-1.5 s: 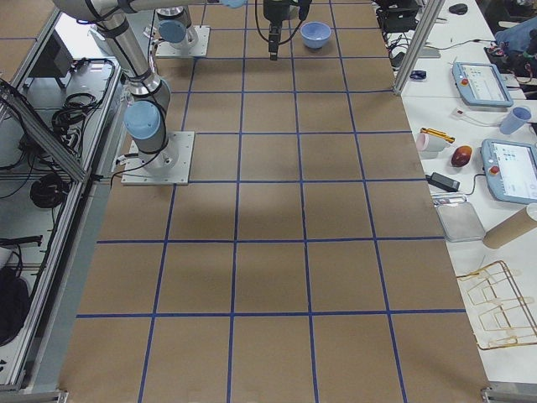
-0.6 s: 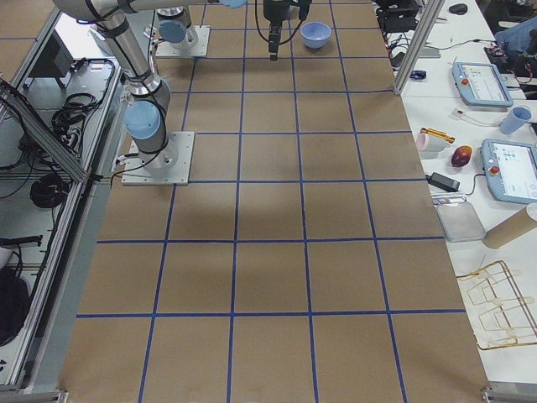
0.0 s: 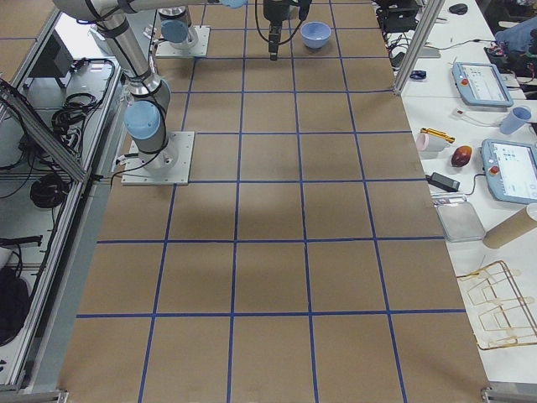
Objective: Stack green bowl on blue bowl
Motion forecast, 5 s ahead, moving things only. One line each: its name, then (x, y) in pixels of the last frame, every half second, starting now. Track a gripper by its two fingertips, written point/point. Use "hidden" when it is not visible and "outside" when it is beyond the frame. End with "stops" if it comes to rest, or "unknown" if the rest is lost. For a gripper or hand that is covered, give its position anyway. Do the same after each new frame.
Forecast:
robot's left gripper: outside outside outside outside outside outside outside outside/(272, 0) outside/(271, 3) stops

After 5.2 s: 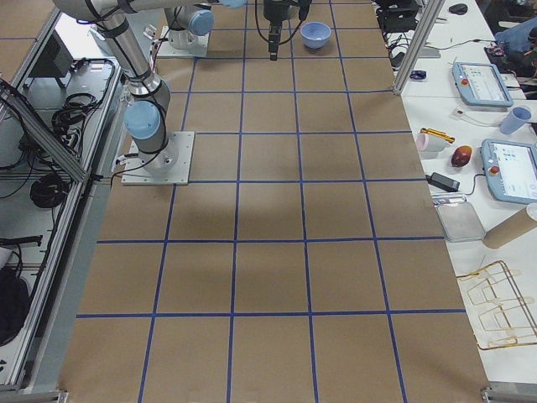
green bowl: hidden hidden hidden hidden (310, 1) (315, 9) (317, 14) (317, 20) (317, 26) (316, 31) (316, 32)
robot's left gripper: (272, 2)/(272, 2) (271, 1)/(271, 1) outside outside (292, 2)/(292, 3) (300, 9)/(301, 9) (303, 14)/(303, 14) (303, 18)/(303, 19) (304, 19)/(305, 20) (303, 8)/(306, 12) outside/(302, 4)

